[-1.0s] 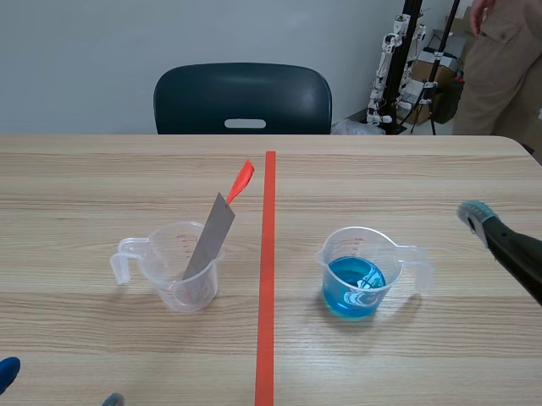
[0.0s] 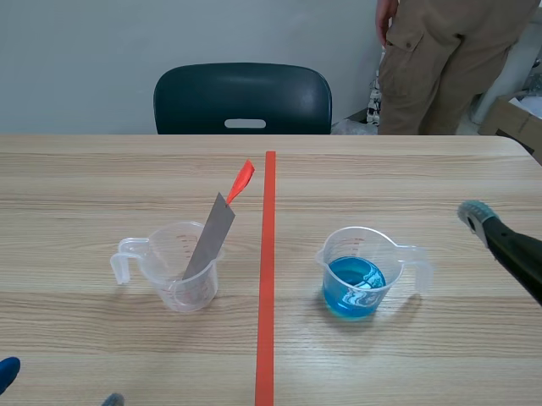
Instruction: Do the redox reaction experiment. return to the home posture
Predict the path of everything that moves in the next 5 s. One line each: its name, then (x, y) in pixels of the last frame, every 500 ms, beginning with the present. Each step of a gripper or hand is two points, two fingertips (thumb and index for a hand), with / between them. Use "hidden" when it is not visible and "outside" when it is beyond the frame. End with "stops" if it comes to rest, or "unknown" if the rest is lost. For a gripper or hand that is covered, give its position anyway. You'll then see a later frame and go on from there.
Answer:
human hand on the left: (392, 26)/(384, 47) (306, 24)/(291, 41) (282, 26)/(271, 42) (272, 27)/(263, 43) (294, 17)/(284, 32) (351, 2)/(342, 14) (458, 23)/(451, 33) outside outside outside outside
human hand on the right: outside (504, 3)/(510, 13) (454, 13)/(456, 24) outside outside outside outside outside outside outside outside
robot's left gripper: (21, 370)/(108, 403) (21, 370)/(108, 403) (21, 370)/(108, 403) (21, 370)/(108, 403) (21, 370)/(108, 403) (21, 369)/(108, 402) outside/(61, 321) outside/(84, 333) outside/(43, 283) outside/(78, 242) outside/(72, 228)
robot's right gripper: (484, 197)/outside (484, 197)/outside (484, 197)/outside (484, 197)/outside (483, 196)/outside (514, 74)/outside (532, 45)/outside outside outside (510, 130)/outside (463, 186)/outside

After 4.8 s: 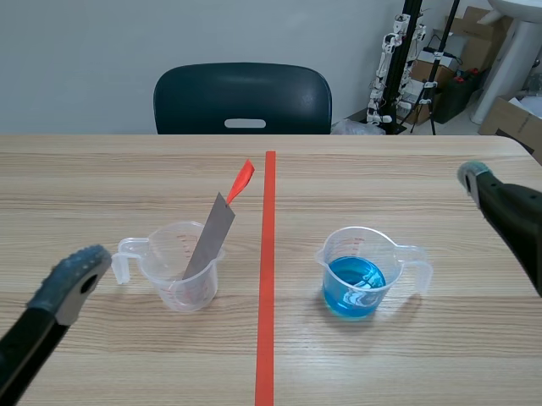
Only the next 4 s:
robot's left gripper: outside/(85, 249) outside/(64, 227) outside/(65, 221) outside/(69, 226) outside/(70, 230) stops
robot's right gripper: (486, 161)/outside (441, 208)/(540, 127) (428, 225)/(521, 140) (425, 234)/(513, 146) (420, 219)/(511, 126) (420, 221)/(511, 128) stops

